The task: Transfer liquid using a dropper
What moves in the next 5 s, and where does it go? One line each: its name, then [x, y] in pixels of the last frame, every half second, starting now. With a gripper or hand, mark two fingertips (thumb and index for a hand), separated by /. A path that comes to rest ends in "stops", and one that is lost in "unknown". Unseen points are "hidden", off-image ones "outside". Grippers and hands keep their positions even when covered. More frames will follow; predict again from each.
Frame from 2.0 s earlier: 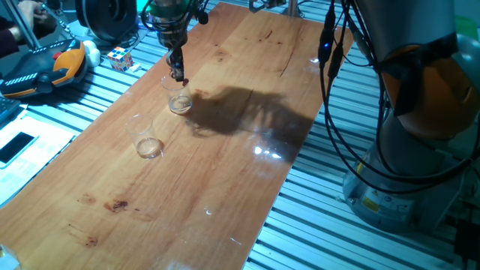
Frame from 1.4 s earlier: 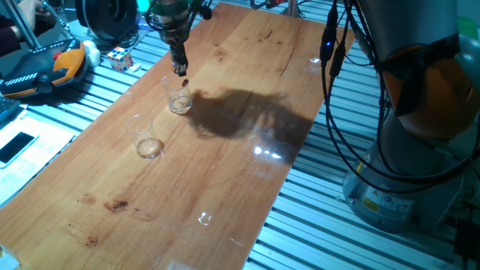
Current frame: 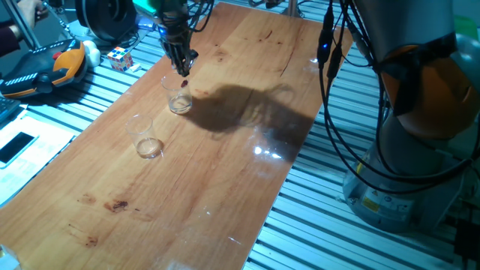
gripper: [182, 71]/[184, 72] [182, 72]/[184, 73] [187, 73]/[188, 73] [188, 75]/[188, 75] [186, 78]/[186, 78] [186, 77]/[186, 77] [191, 76]/[191, 76] [189, 76]/[189, 76] [183, 76]/[184, 75] [179, 75]/[181, 75] [174, 77]/[180, 76]

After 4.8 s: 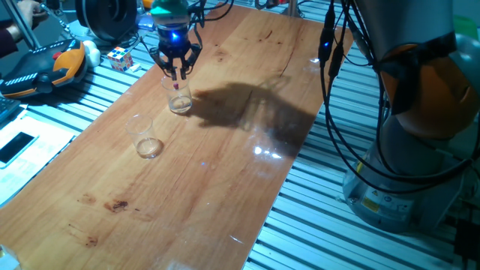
gripper: [175, 77]/[181, 76] [173, 78]/[179, 78] [172, 80]/[178, 80] [171, 81]/[177, 82] stops

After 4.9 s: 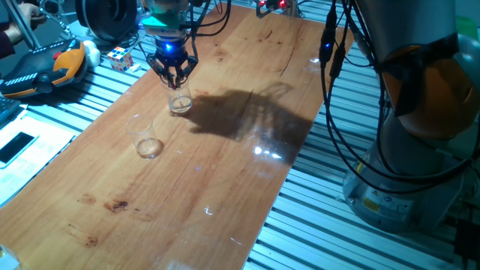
gripper: [172, 84]/[175, 84] [174, 84]/[174, 84] [173, 80]/[174, 80] [172, 79]/[174, 79] [167, 78]/[182, 78] [168, 82]/[185, 82] [171, 85]/[183, 85] [175, 84]/[179, 84] stops

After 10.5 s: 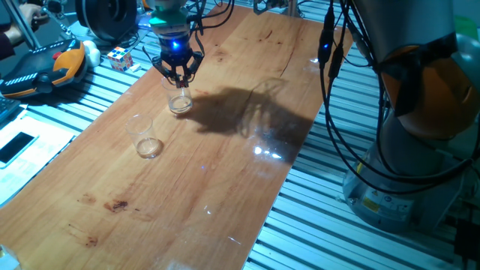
glass dropper with red bulb: [181, 92] [181, 90] [180, 87] [177, 82] [174, 75] [172, 70] [171, 68] [170, 72] stops
human hand: [37, 16]/[43, 9] [37, 14]/[42, 8] [35, 12]/[41, 6] [33, 9]/[39, 4] [30, 6]/[36, 2] [28, 5]/[34, 1] [27, 5]/[32, 1] [27, 6]/[32, 2] [27, 6]/[32, 2] [23, 4]/[29, 1] [21, 4]/[26, 1]
gripper: [180, 84]/[182, 84] [179, 83]/[182, 82] [178, 80]/[181, 80] [174, 75]/[176, 74] [171, 67]/[174, 67] [170, 60]/[173, 60] [168, 60]/[171, 60] stops

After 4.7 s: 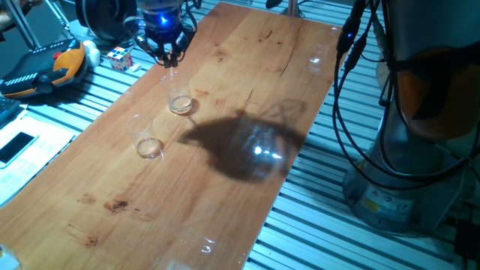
glass dropper with red bulb: [171, 72] [169, 73] [160, 86] [158, 96] [154, 98] [150, 101] [146, 103] [144, 111] [143, 121] [144, 127] [145, 130]
human hand: [22, 4]/[27, 1] [20, 4]/[25, 1] [17, 5]/[22, 1] [17, 6]/[23, 2] [19, 7]/[25, 2] [21, 8]/[27, 3] [23, 8]/[29, 3] [24, 11]/[30, 5] [25, 14]/[31, 8] [27, 17]/[33, 11] [29, 19]/[35, 13]
gripper: [169, 64]/[172, 63] [167, 65]/[170, 64] [158, 76]/[161, 76] [156, 88]/[159, 87] [157, 87]/[160, 86] [156, 87]/[160, 86] [144, 94]/[148, 93] [140, 102]/[143, 102] [139, 114]/[142, 113] [139, 119]/[143, 118] [140, 122]/[143, 122]

